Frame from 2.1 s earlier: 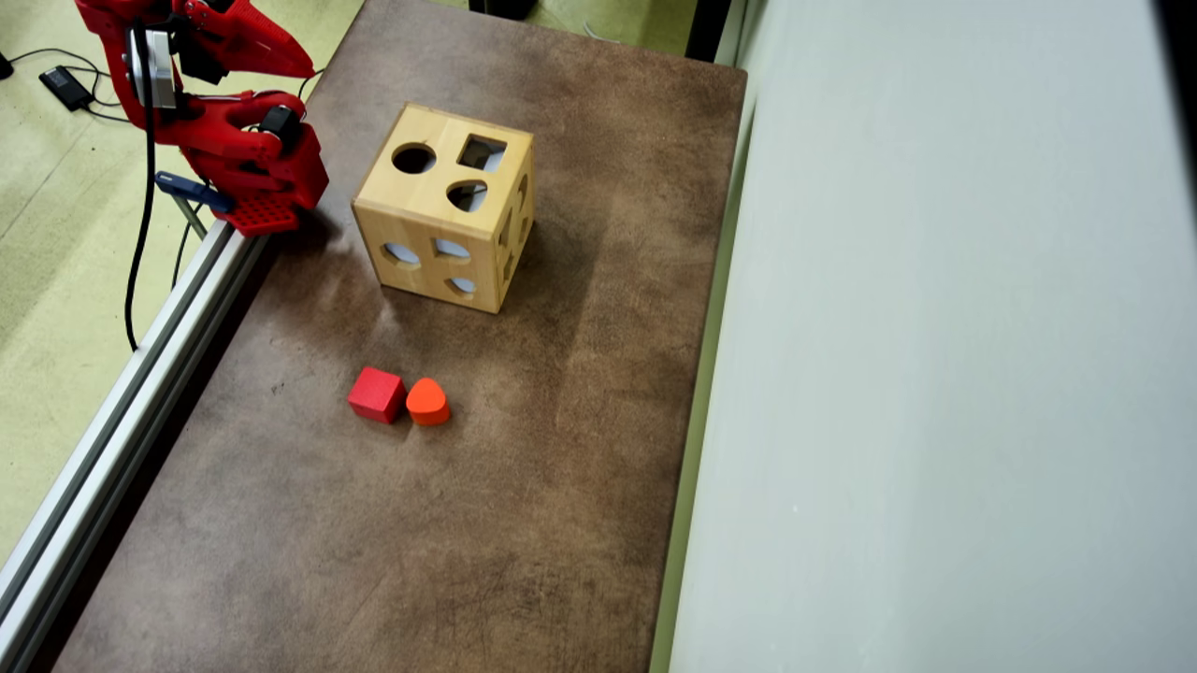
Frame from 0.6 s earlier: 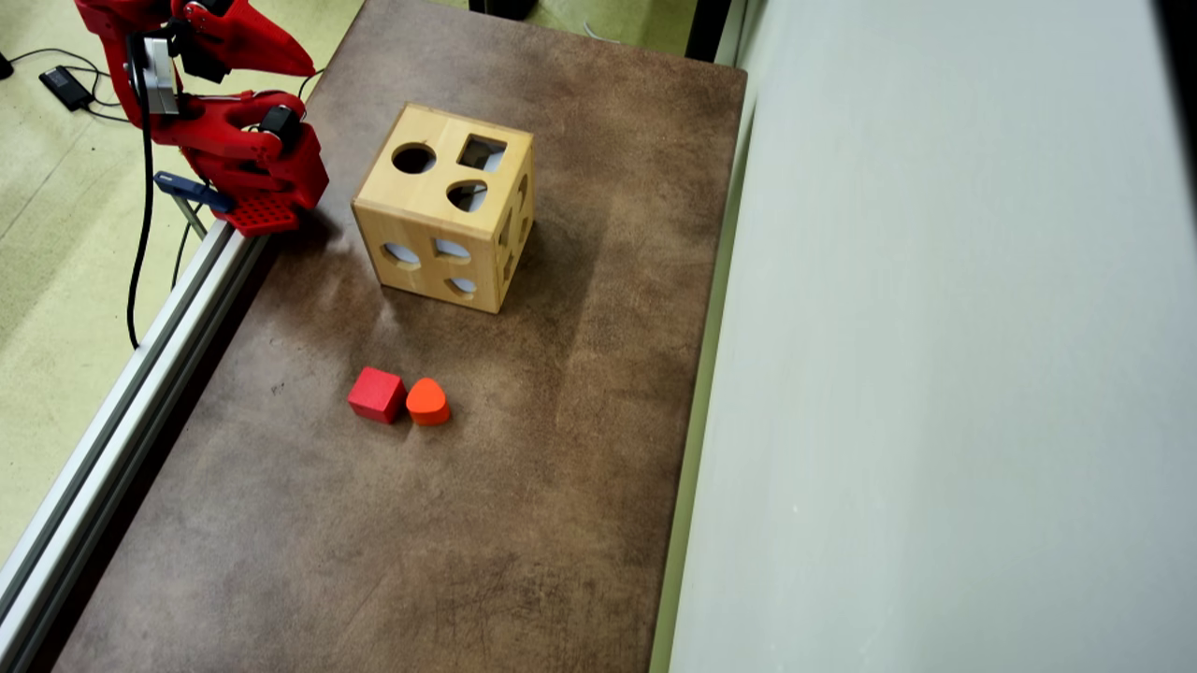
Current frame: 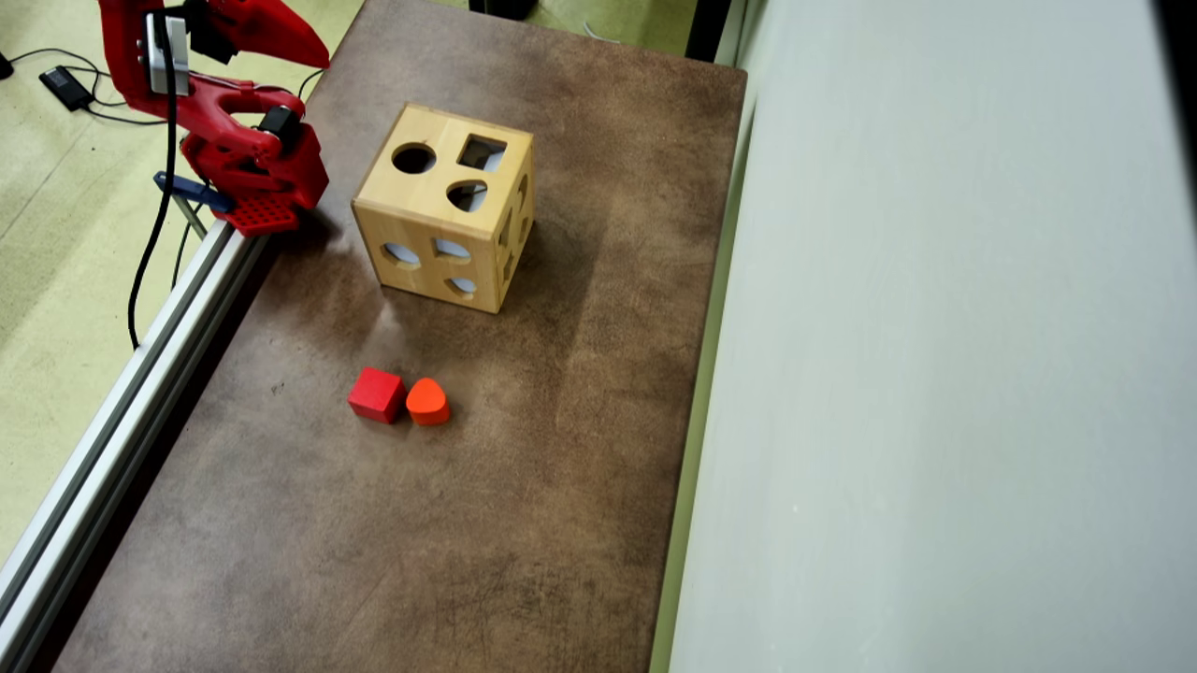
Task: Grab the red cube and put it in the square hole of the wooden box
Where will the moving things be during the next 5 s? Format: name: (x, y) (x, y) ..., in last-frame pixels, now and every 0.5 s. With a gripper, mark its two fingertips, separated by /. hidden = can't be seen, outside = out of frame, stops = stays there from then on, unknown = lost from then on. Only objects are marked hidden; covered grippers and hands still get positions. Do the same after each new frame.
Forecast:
gripper: (339, 73)/(339, 73) (345, 154)/(345, 154) (332, 214)/(332, 215) (325, 218)/(325, 219) (316, 249)/(315, 250) (339, 294)/(338, 295) (351, 322)/(342, 333) (355, 331)/(328, 368) (356, 341)/(325, 385) (368, 367)/(339, 411) (379, 367)/(353, 411)

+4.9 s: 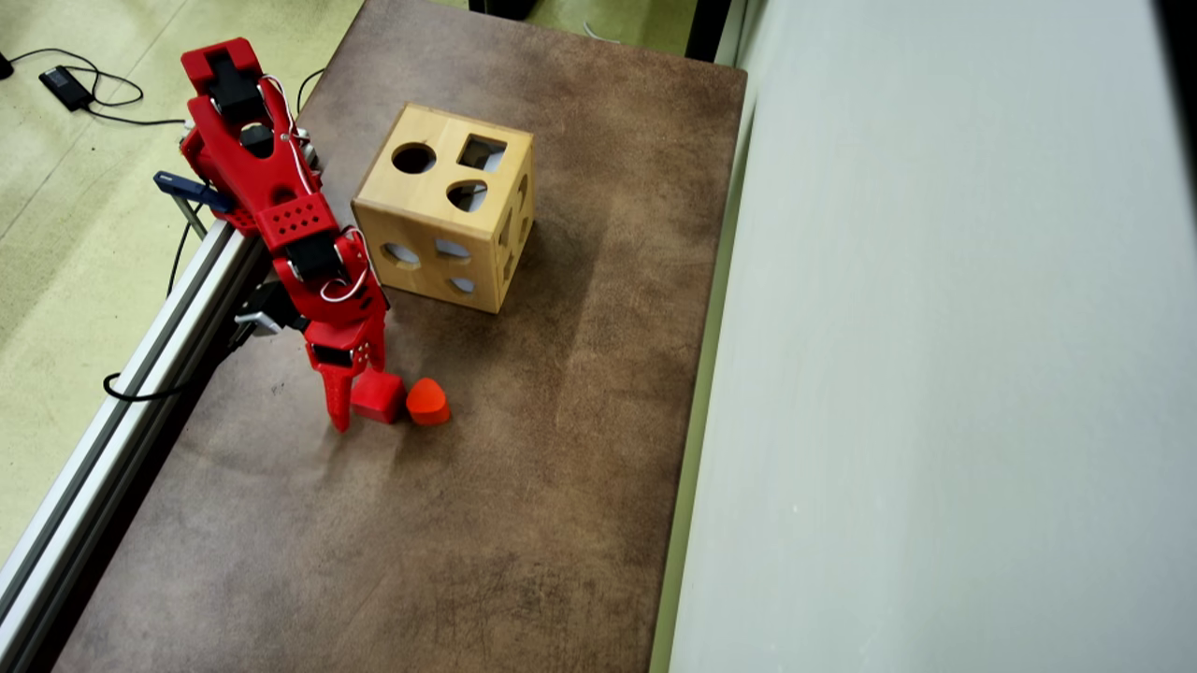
red cube: (376, 394) (376, 394) (378, 395) (380, 396) (380, 396) (379, 396) (377, 393) (369, 376) (354, 333) (350, 269) (421, 166)
gripper: (374, 369)/(347, 413) (390, 361)/(366, 405) (384, 352)/(360, 396) (385, 358)/(361, 402) (385, 359)/(361, 403) (388, 364)/(364, 408) (387, 365)/(375, 388) (376, 372)/(361, 393) (362, 327)/(350, 348) (356, 277)/(352, 291) (419, 187)/(425, 190)

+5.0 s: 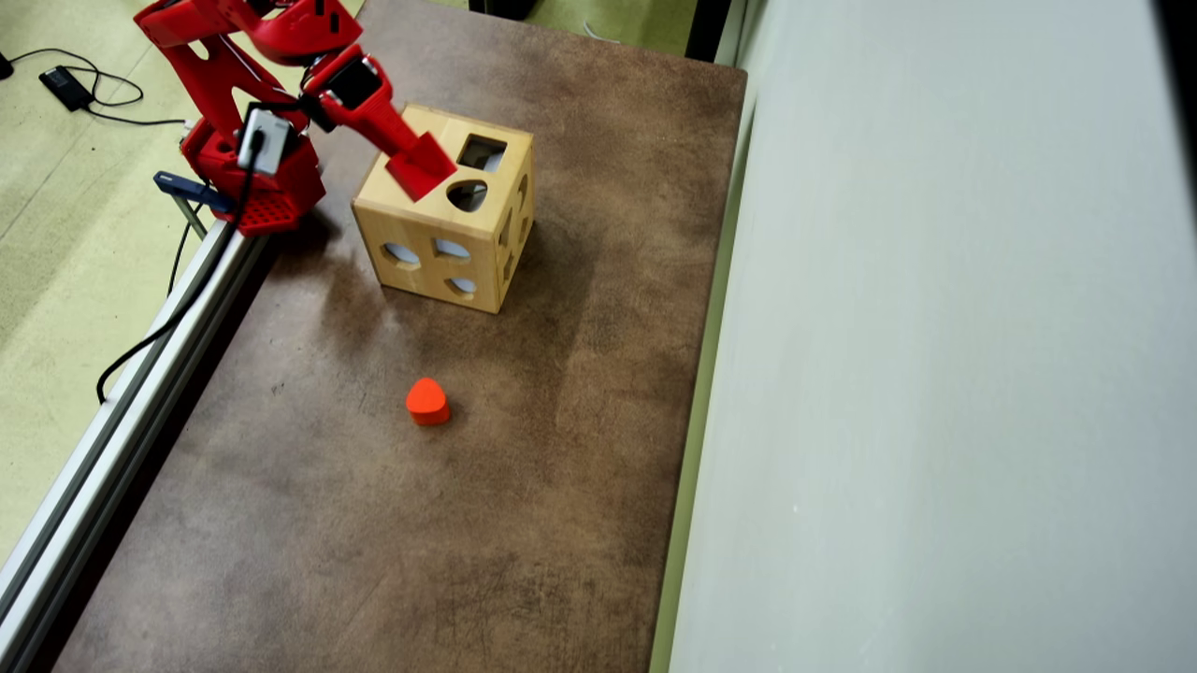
red cube: (421, 166) (406, 92) (432, 135) (442, 138) (455, 129) (464, 136) (471, 133) (477, 138) stops
gripper: (419, 187)/(425, 190) (403, 105)/(421, 106) (420, 146)/(445, 153) (427, 142)/(453, 144) (437, 134)/(465, 135) (449, 135)/(474, 141) (454, 130)/(480, 135) (461, 137)/(487, 143) (462, 137)/(488, 143) (453, 144)/(479, 151) (452, 144)/(477, 151)

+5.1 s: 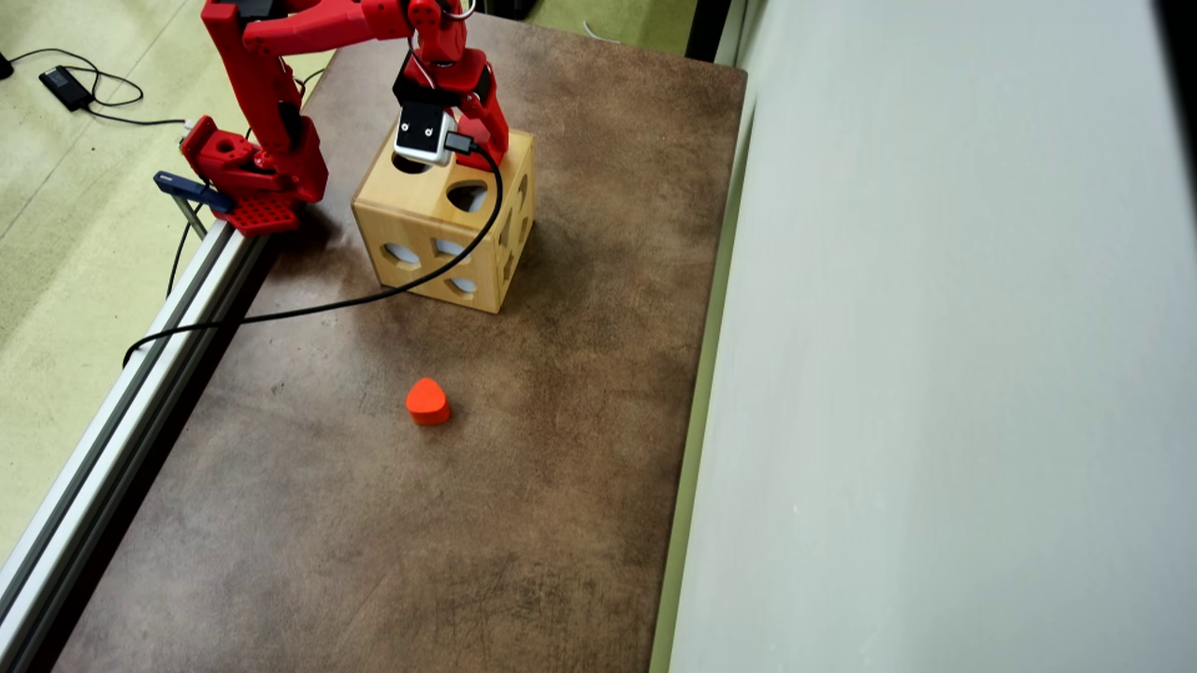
gripper: (452, 144)/(477, 151) (448, 143)/(486, 153) (440, 113)/(502, 120) (371, 47)/(377, 41) (324, 50)/(324, 49) (307, 64)/(307, 63) stops

